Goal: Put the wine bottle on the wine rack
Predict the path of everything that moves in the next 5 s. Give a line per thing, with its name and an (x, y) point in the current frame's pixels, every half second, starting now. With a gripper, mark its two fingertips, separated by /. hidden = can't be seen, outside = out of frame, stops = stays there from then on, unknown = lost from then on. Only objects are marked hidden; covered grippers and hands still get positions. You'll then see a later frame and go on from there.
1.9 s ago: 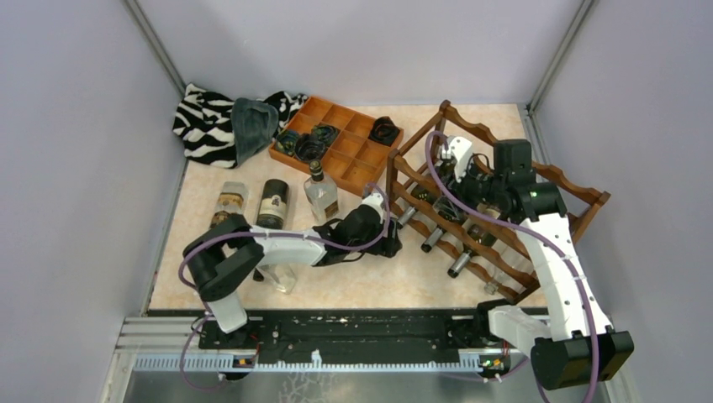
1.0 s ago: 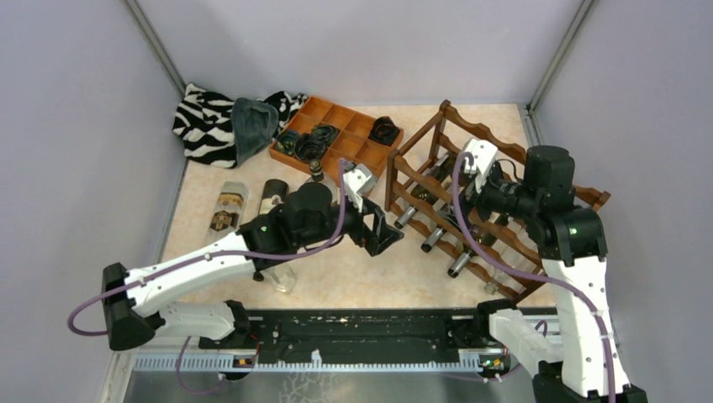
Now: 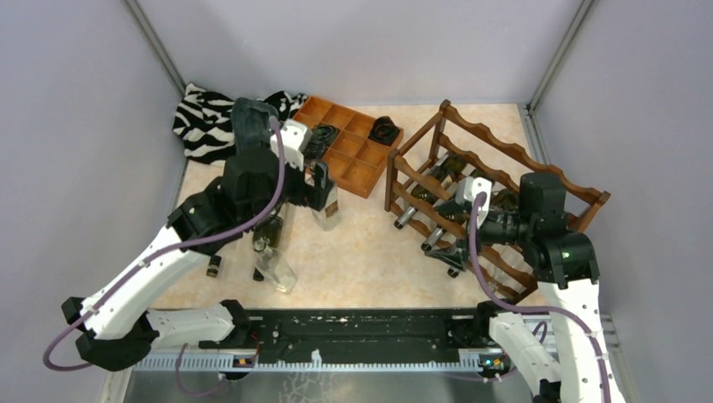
clear square glass bottle: (322, 199) (322, 199) (322, 199) (324, 200) (341, 210) (362, 223) (381, 235) (385, 231) (396, 249) (401, 265) (400, 269)
robot's left gripper: (300, 167)/(333, 182) (303, 161)/(326, 170) (311, 173)/(327, 180) (317, 174)/(327, 178) (343, 206)/(349, 212) (358, 207)/(361, 212) (363, 196)/(366, 201) (369, 190)/(372, 195) (347, 208)/(352, 227) (347, 247)/(355, 252) (364, 272)/(372, 276)
robot's right gripper: (425, 249)/(434, 209) (423, 245)/(432, 206) (422, 243)/(430, 206) (421, 244)/(429, 207) (414, 246)/(419, 211) (398, 260)/(400, 227) (390, 262)/(392, 232) (387, 256)/(388, 236) (407, 275)/(405, 252) (423, 287)/(414, 262) (421, 276)/(413, 252)

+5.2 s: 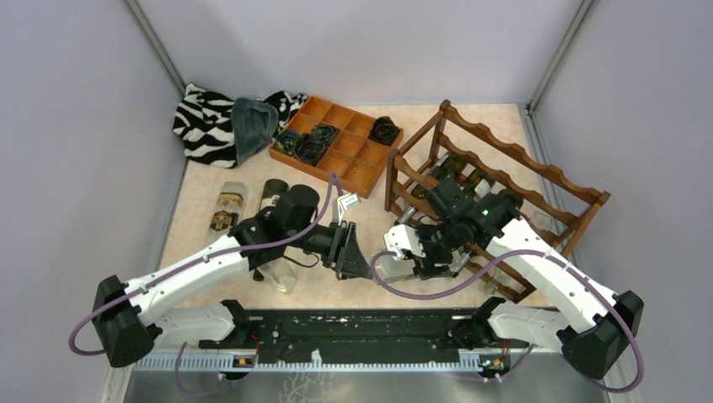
robot's right gripper: (421, 276)/(413, 252) (422, 277)/(415, 253) (422, 276)/(414, 251) (423, 277)/(415, 253) (417, 280)/(407, 243) (415, 252)/(409, 209) (415, 215)/(423, 177) (405, 270)/(399, 233) (401, 278)/(394, 242) (402, 276)/(397, 252) (411, 284)/(401, 260)

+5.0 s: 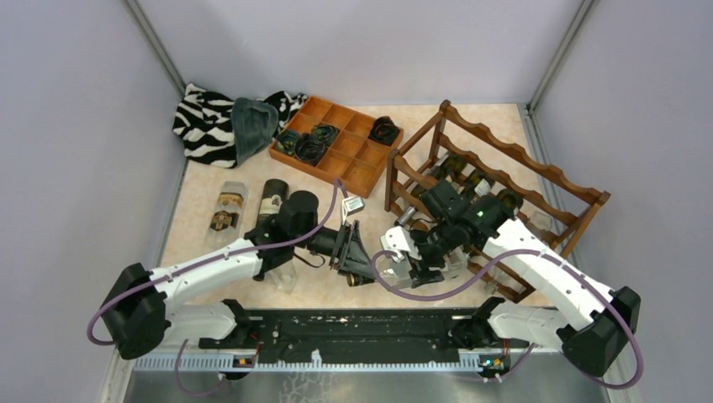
clear square glass bottle: (410, 267) (409, 265) (404, 262) (404, 262) (404, 262) (403, 258) (387, 231) (382, 223) (379, 218) (379, 214) (380, 209)
robot's left gripper: (373, 279)/(378, 276) (373, 282)/(379, 279) (373, 282)/(379, 280) (373, 284)/(377, 283) (374, 287)/(378, 284) (372, 283)/(376, 281) (362, 259)/(365, 256) (359, 250)/(362, 247) (358, 247)/(361, 244) (356, 244)/(359, 240) (358, 239)/(360, 235)
robot's right gripper: (411, 284)/(401, 260) (409, 279)/(399, 255) (405, 276)/(396, 252) (407, 278)/(399, 254) (401, 276)/(391, 239) (409, 241)/(404, 198) (417, 202)/(428, 160) (418, 200)/(432, 162) (422, 198)/(440, 163) stops

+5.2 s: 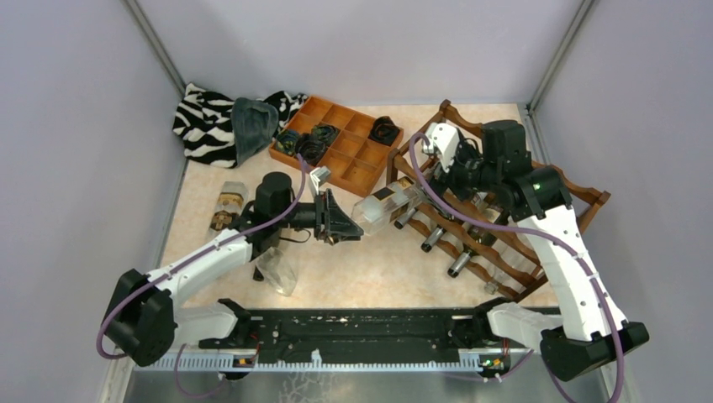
clear square glass bottle: (381, 207) (379, 208) (378, 207) (385, 201) (393, 195) (402, 189) (409, 184) (415, 181) (419, 178) (424, 174) (429, 169)
robot's left gripper: (360, 236)/(363, 232) (358, 238)/(361, 235) (357, 235)/(360, 232) (364, 225)/(368, 222) (372, 221)/(375, 218) (382, 218)/(385, 215) (392, 217)/(395, 214) (397, 214)/(400, 212) (403, 209)/(406, 206) (408, 204)/(411, 201) (414, 197)/(417, 194)
robot's right gripper: (423, 197)/(442, 164) (422, 203)/(439, 170) (420, 207)/(436, 172) (420, 206)/(437, 171) (425, 196)/(445, 163) (427, 199)/(444, 171) (435, 189)/(439, 183) (437, 184)/(438, 183) (419, 193)/(421, 189) (432, 199)/(452, 173) (437, 201)/(457, 177)

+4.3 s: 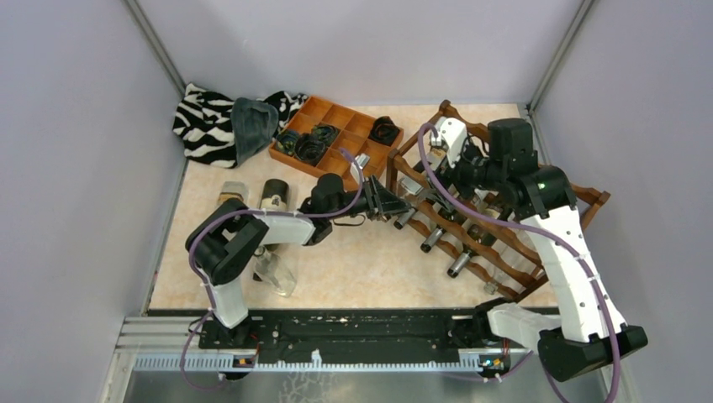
clear square glass bottle: (422, 176) (428, 171) (433, 166) (435, 164) (436, 162) (437, 160) (438, 158) stops
robot's left gripper: (407, 206)/(409, 203) (413, 200)/(415, 197) (418, 194)/(421, 191) (421, 192)/(424, 189) (422, 190)/(426, 186) stops
robot's right gripper: (428, 192)/(446, 165) (436, 202)/(456, 177) (437, 201)/(456, 177) (436, 200)/(456, 177) (436, 200)/(456, 176) (437, 199)/(457, 176) (437, 199)/(458, 175) (444, 180)/(468, 160) (450, 161)/(454, 158) (438, 169)/(441, 167) (436, 176)/(452, 162)

